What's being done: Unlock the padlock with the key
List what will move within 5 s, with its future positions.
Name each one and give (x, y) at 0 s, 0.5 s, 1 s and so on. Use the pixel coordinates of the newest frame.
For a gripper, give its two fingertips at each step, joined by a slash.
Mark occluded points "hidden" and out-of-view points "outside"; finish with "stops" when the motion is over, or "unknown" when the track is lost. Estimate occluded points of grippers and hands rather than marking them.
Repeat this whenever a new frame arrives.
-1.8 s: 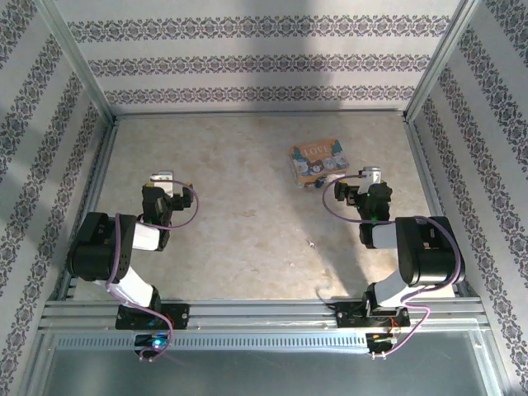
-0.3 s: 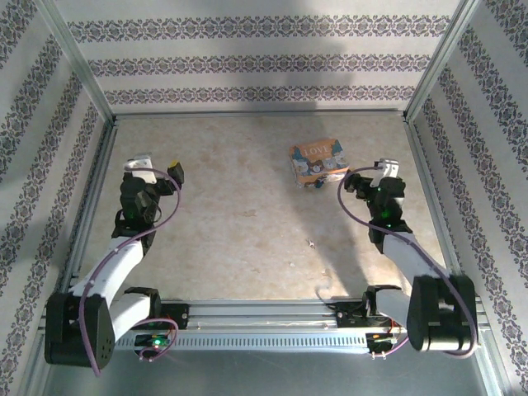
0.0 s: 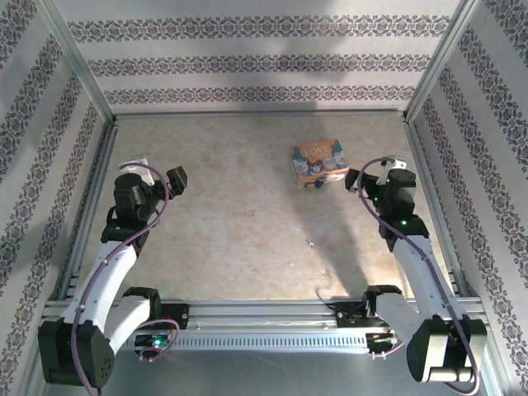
small silver key: (311, 243) (311, 243) hidden hidden hidden hidden hidden hidden hidden (286, 208) (285, 207)
robot's left gripper: (151, 174)/(179, 168) (193, 213)/(215, 206) (211, 218)/(232, 211) (208, 215)/(229, 208) (207, 216)/(229, 208) (206, 216)/(228, 208) (203, 214)/(225, 206) (205, 217)/(224, 204) (223, 211)/(234, 197) (254, 200)/(261, 190) (273, 199)/(280, 194)
robot's right gripper: (354, 172)/(382, 180) (324, 214)/(343, 220) (308, 250)/(321, 250) (309, 247)/(317, 246) (310, 246)/(315, 245) (312, 245)/(313, 245) (311, 244)/(311, 244) (307, 233)/(307, 233) (296, 217)/(296, 217) (289, 209)/(290, 209) (285, 211)/(286, 211)

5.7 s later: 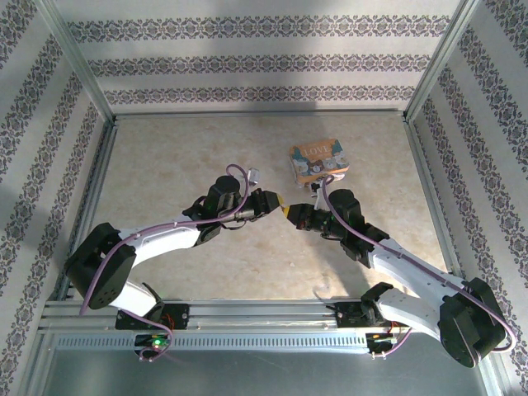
small silver key: (282, 206) (275, 206) (267, 207) (259, 207) (257, 207) (256, 206) (257, 205) (263, 204) (283, 201) (302, 198) hidden
robot's left gripper: (281, 201)/(282, 201) (278, 201)/(278, 201) (255, 190)/(255, 190) (257, 198)/(258, 198) (258, 199)/(258, 199) (258, 198)/(258, 198) (256, 197)/(256, 197) (256, 197)/(256, 197) (249, 193)/(257, 198) (235, 184)/(253, 186) (266, 175)/(286, 173)
robot's right gripper: (285, 210)/(285, 210) (284, 209)/(286, 210) (285, 203)/(292, 203) (265, 207)/(268, 204) (258, 208)/(260, 207) (257, 209)/(258, 208) (257, 209)/(258, 208) (258, 209)/(258, 209) (258, 209)/(258, 209) (296, 199)/(296, 199) (329, 209)/(329, 209)

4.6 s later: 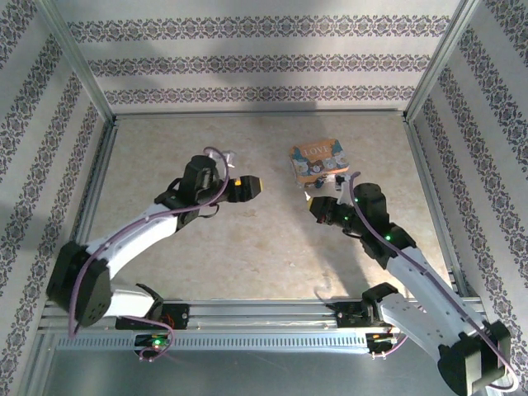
small silver key: (308, 197) hidden (332, 214) (333, 214) (333, 213) (331, 213) (329, 212) (329, 212) (327, 212) (316, 211) (301, 209)
orange LOVE tin box: (318, 163) (318, 163) (318, 163) (317, 164) (312, 172) (305, 183) (301, 188) (300, 188) (291, 189) (271, 193) (268, 193)
small blue padlock: (319, 182) (319, 182) (319, 182) (318, 183) (307, 191) (290, 198) (282, 201) (281, 202) (275, 204) (258, 211) (256, 212)
robot's left gripper: (242, 184)/(260, 184) (275, 178)/(295, 175) (291, 173)/(310, 168) (288, 178)/(306, 173) (267, 181)/(283, 175) (251, 180)/(267, 174) (272, 175)/(288, 176) (289, 175)/(304, 177) (272, 182)/(288, 184) (250, 191)/(267, 191) (234, 197)/(251, 198)
robot's right gripper: (308, 202)/(308, 202) (332, 211)/(332, 211) (332, 215)/(333, 215) (333, 215)/(333, 215) (333, 215)/(333, 215) (330, 217)/(330, 217) (330, 216)/(330, 216) (331, 215)/(331, 215) (329, 217)/(329, 217) (319, 215)/(319, 215) (294, 210)/(294, 210)

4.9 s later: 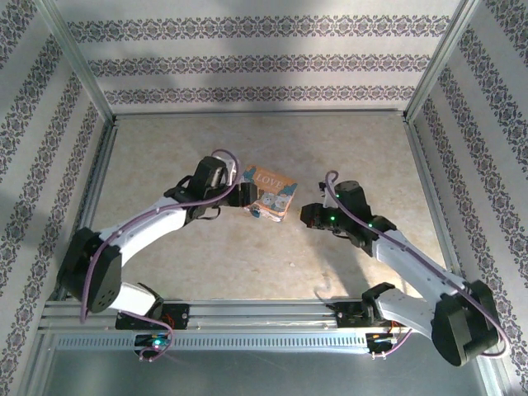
robot's left gripper: (238, 191)/(255, 192) (225, 218)/(242, 220) (232, 220)/(247, 221) (243, 215)/(257, 217) (248, 212)/(261, 214) (253, 212)/(264, 215) (255, 213)/(266, 215) (258, 212)/(265, 213) (261, 211)/(267, 210) (265, 211)/(270, 210) (266, 212)/(270, 211)
robot's right gripper: (300, 213)/(300, 213) (277, 198)/(277, 198) (274, 198)/(274, 198) (272, 198)/(272, 198) (271, 198)/(272, 198) (271, 198)/(271, 198) (271, 198)/(271, 198) (271, 197)/(271, 197) (277, 197)/(277, 197) (284, 229)/(284, 229) (280, 230)/(280, 230)

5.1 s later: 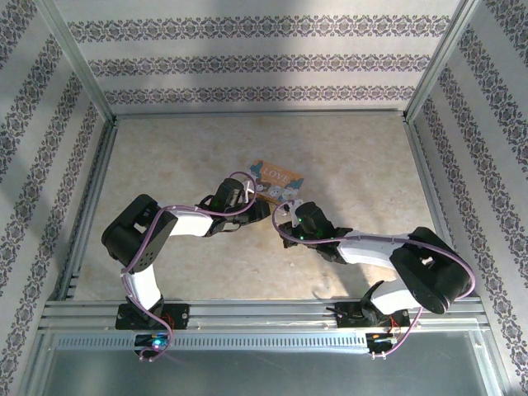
robot's right gripper: (280, 227)/(281, 227) (280, 227)/(280, 227) (279, 223)/(279, 223) (278, 220)/(278, 220) (278, 219)/(278, 219) (279, 221)/(280, 221) (277, 219)/(277, 219) (275, 217)/(275, 217) (273, 213)/(273, 213) stops

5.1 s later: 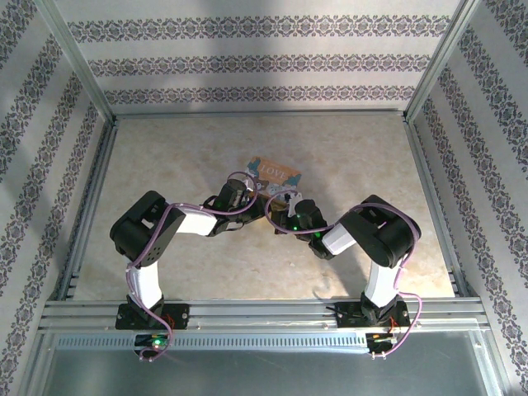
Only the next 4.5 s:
robot's left gripper: (266, 210)/(271, 207) (254, 213)/(265, 208) (223, 213)/(232, 206) (224, 214)/(231, 207) (232, 218)/(238, 210) (247, 216)/(251, 210) (255, 216)/(259, 210) (259, 216)/(262, 212) (261, 211)/(262, 210) (260, 208)/(261, 207)
robot's right gripper: (272, 213)/(272, 213) (272, 212)/(272, 212) (270, 217)/(270, 217) (269, 221)/(269, 221) (265, 223)/(265, 223) (265, 221)/(265, 222) (264, 221)/(264, 221) (263, 220)/(264, 221) (265, 219)/(266, 219) (286, 206)/(295, 208)

